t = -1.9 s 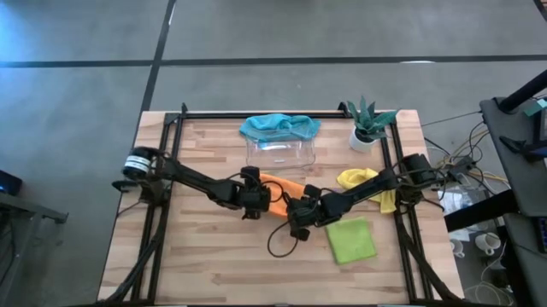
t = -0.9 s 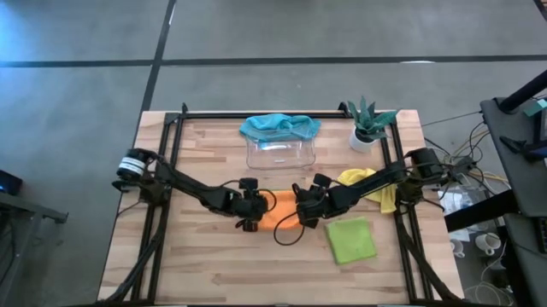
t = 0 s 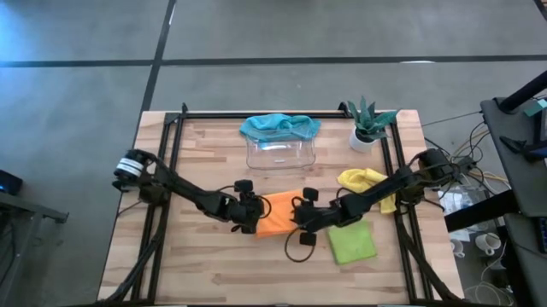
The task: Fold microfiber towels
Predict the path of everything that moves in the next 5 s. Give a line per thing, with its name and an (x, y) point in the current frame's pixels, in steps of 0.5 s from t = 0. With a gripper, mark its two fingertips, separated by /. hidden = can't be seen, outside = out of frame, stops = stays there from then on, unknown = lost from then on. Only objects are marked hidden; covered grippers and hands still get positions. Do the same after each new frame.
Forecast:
orange towel: (280, 213) (281, 214) (281, 214) (271, 214) (254, 214) (229, 213) (209, 213) stops
yellow towel: (370, 187) (370, 187) (370, 187) (370, 187) (370, 187) (370, 187) (370, 187) (358, 191) (328, 206) (295, 244) (305, 243)
green towel: hidden hidden (285, 213) (274, 213) (258, 213) (234, 213) (214, 212) stops
robot's left gripper: (259, 198)/(260, 207) (260, 198)/(261, 207) (269, 205)/(271, 214) (281, 209)/(282, 218) (231, 211)/(230, 220) (215, 200)/(217, 209) (250, 211)/(249, 222) (253, 212)/(253, 222) (254, 213)/(254, 224) (269, 223)/(268, 233) (292, 230)/(290, 240)
robot's right gripper: (291, 219)/(291, 213) (300, 220)/(300, 216) (329, 206)/(333, 195) (328, 210)/(332, 199) (326, 198)/(331, 189) (339, 193)/(343, 184) (341, 188)/(347, 180) (337, 188)/(338, 187) (303, 221)/(303, 221) (306, 215)/(306, 215) (345, 259)/(345, 259)

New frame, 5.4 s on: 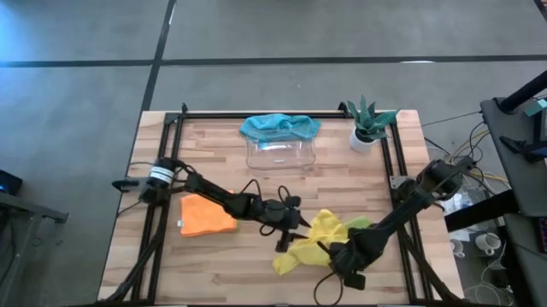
yellow towel: (313, 242) (313, 242) (313, 242) (313, 242) (313, 242) (313, 242) (313, 242) (313, 242) (310, 241) (298, 234) (291, 215)
robot's left gripper: (310, 228)/(309, 237) (323, 232)/(321, 241) (321, 236)/(320, 242) (327, 239)/(325, 248) (323, 241)/(323, 242) (323, 236)/(321, 245) (322, 237)/(321, 244) (322, 241)/(322, 245) (321, 245)/(321, 245) (287, 229)/(287, 229) (262, 219)/(262, 220)
robot's right gripper: (353, 265)/(353, 265) (347, 260)/(347, 260) (347, 260)/(347, 260) (345, 260)/(345, 260) (345, 259)/(345, 259) (345, 259)/(345, 259) (345, 259)/(345, 259) (344, 259)/(344, 259) (345, 259)/(345, 259) (341, 251)/(341, 251) (337, 248)/(337, 248)

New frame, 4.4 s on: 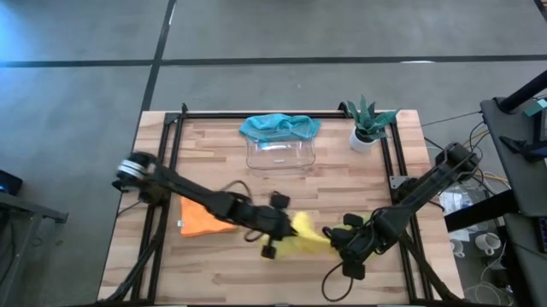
yellow towel: (300, 238) (292, 219) (285, 200) (282, 200) (283, 249) (286, 254) (286, 252) (285, 251) (285, 251) (285, 250) (288, 244)
robot's left gripper: (297, 233)/(297, 233) (262, 221)/(262, 221) (252, 178)/(252, 178) (240, 213)/(240, 213) (243, 270)/(243, 270) (252, 246)/(252, 246) (251, 241)/(251, 241) (248, 229)/(249, 235) (248, 249)/(247, 257) (251, 264)/(250, 272) (252, 263)/(251, 271)
robot's right gripper: (341, 252)/(341, 252) (340, 249)/(340, 249) (320, 186)/(320, 186) (324, 221)/(324, 221) (322, 269)/(322, 268) (324, 257)/(324, 257) (323, 249)/(323, 248) (326, 232)/(329, 226) (318, 260)/(318, 253) (321, 230)/(323, 226) (315, 239)/(316, 235)

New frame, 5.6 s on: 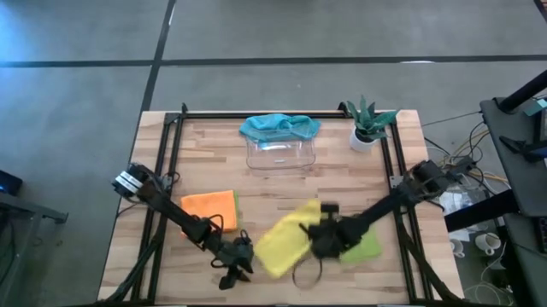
yellow towel: (291, 237) (299, 221) (303, 226) (306, 226) (309, 225) (310, 225) (312, 226) stops
robot's left gripper: (252, 273)/(250, 281) (262, 248)/(260, 256) (271, 226)/(271, 234) (287, 226)/(287, 234) (293, 221)/(292, 229) stops
robot's right gripper: (321, 230)/(321, 226) (300, 226)/(301, 222) (312, 259)/(312, 254) (307, 254)/(307, 250) (301, 237)/(301, 233) (302, 236)/(303, 232) (311, 234)/(311, 230) (316, 227)/(317, 223) (324, 225)/(324, 221) (323, 197)/(324, 194) (322, 193)/(323, 190)

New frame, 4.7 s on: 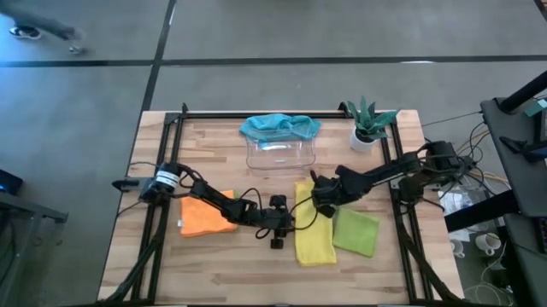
yellow towel: (315, 223) (314, 224) (309, 227) (303, 231) (297, 235) (296, 236) (296, 240) (296, 244) (297, 237) (297, 228) (297, 221)
robot's left gripper: (293, 222)/(293, 230) (293, 222)/(293, 230) (292, 224)/(291, 232) (284, 229)/(282, 236) (282, 234)/(280, 241) (281, 234)/(279, 242) (266, 225)/(264, 233) (260, 227)/(259, 235) (255, 224)/(254, 232) stops
robot's right gripper: (328, 191)/(329, 189) (317, 206)/(318, 203) (317, 264)/(317, 260) (306, 279)/(305, 271) (295, 277)/(296, 267) (299, 280)/(299, 273) (301, 279)/(300, 279) (301, 270)/(301, 270) (297, 231)/(297, 231) (297, 220)/(297, 220) (294, 211)/(294, 211)

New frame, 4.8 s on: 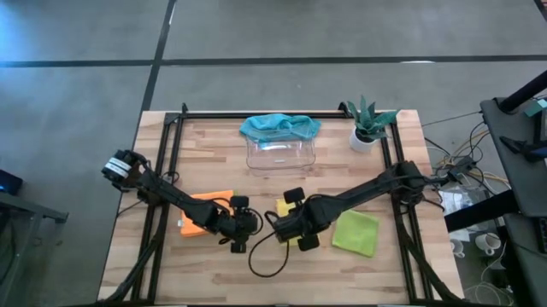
yellow towel: (297, 223) (298, 219) (297, 214) (294, 207) (291, 197) (291, 193) (291, 190) (291, 189) (292, 207) (298, 213) (304, 219)
robot's left gripper: (254, 221)/(254, 229) (254, 220)/(254, 228) (259, 219)/(259, 227) (259, 218)/(258, 226) (258, 215)/(258, 223) (258, 215)/(258, 223) (258, 215)/(258, 223) (258, 215)/(258, 223) (257, 215)/(257, 223) (268, 215)/(269, 223) (277, 213)/(278, 220)
robot's right gripper: (294, 217)/(294, 217) (296, 206)/(296, 206) (290, 202)/(290, 202) (293, 196)/(293, 196) (290, 189)/(290, 189) (289, 179)/(289, 179) (291, 174)/(291, 172) (289, 184)/(289, 179) (292, 228)/(291, 225) (302, 226)/(302, 223) (319, 236)/(319, 233)

